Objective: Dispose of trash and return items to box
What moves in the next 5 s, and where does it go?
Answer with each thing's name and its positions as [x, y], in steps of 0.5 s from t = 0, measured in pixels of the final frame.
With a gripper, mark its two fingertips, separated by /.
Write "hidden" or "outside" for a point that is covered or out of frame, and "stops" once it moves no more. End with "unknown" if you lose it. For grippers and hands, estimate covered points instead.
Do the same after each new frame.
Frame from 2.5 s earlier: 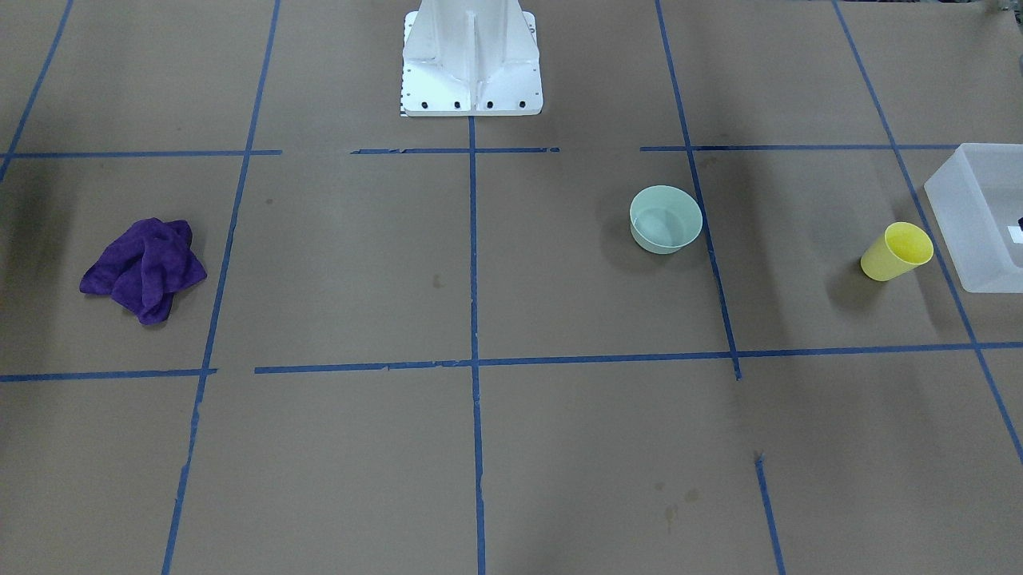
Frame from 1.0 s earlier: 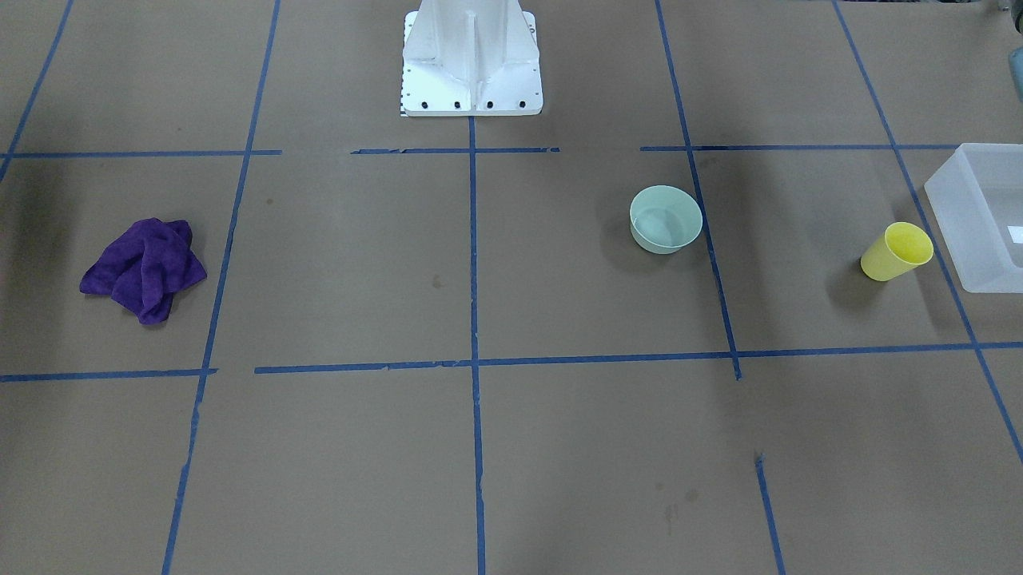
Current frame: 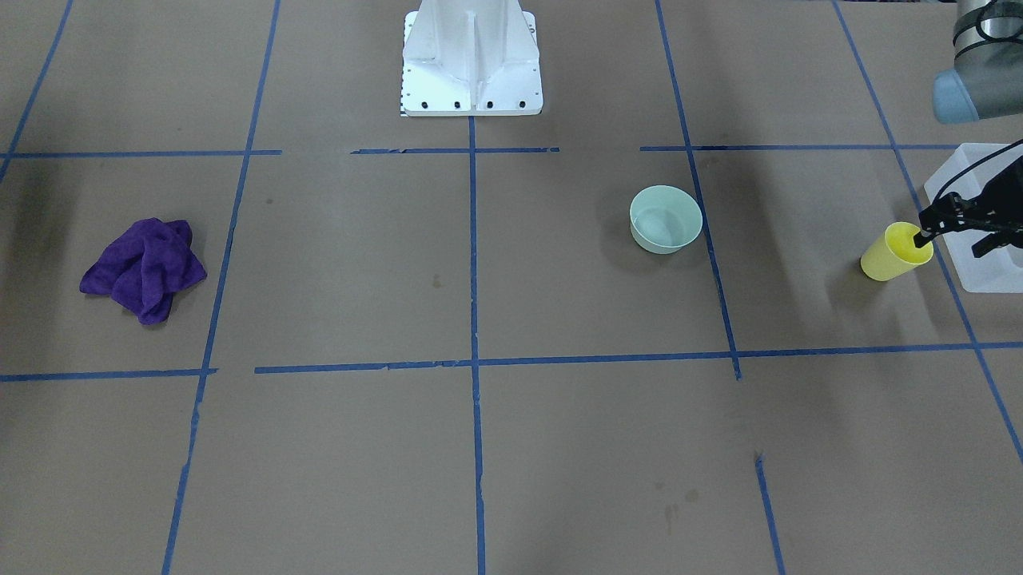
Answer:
yellow cup: [895, 252] [895, 252] [896, 252] [901, 247] [905, 243] hidden hidden hidden [1002, 220] stops
left gripper: outside outside outside outside outside outside [45, 272]/[0, 273] [61, 249]/[11, 251] [79, 227]/[24, 230] [119, 233]/[67, 234] [159, 239]/[110, 238]
right gripper: [918, 241]/[975, 252] [908, 243]/[963, 253] [899, 244]/[950, 254] [913, 243]/[940, 249] [924, 243]/[932, 244] outside outside outside outside outside [1012, 238]/[1020, 240]

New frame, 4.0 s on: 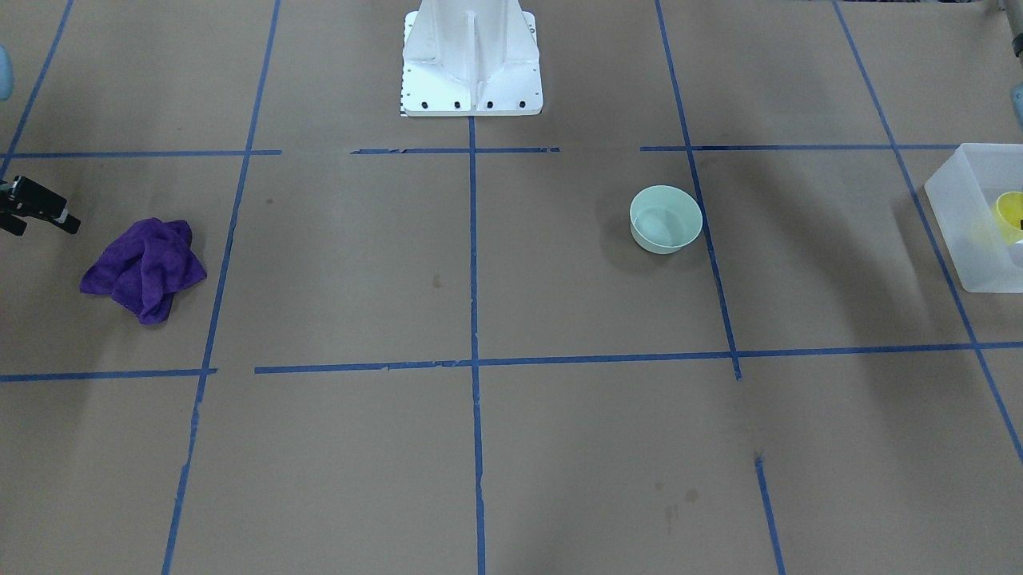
pale green bowl: [665, 219] [665, 219] [665, 219] [665, 219] [665, 219] [665, 219] [664, 217] [663, 214] [662, 212] [765, 220] [899, 232]
purple cloth: [144, 268] [144, 268] [144, 268] [125, 266] [89, 262] [53, 258] hidden hidden hidden hidden hidden
left gripper: [77, 227]/[22, 230] [117, 233]/[65, 234] [157, 238]/[108, 238] [147, 236]/[106, 235] [94, 225]/[66, 226] [40, 214]/[26, 217] outside outside outside outside outside
right gripper: outside outside [1012, 238]/[1020, 240] [952, 233]/[965, 236] [841, 225]/[864, 229] [730, 216]/[762, 222] [678, 213]/[709, 218] [681, 213]/[702, 216] [685, 214]/[695, 214] outside outside

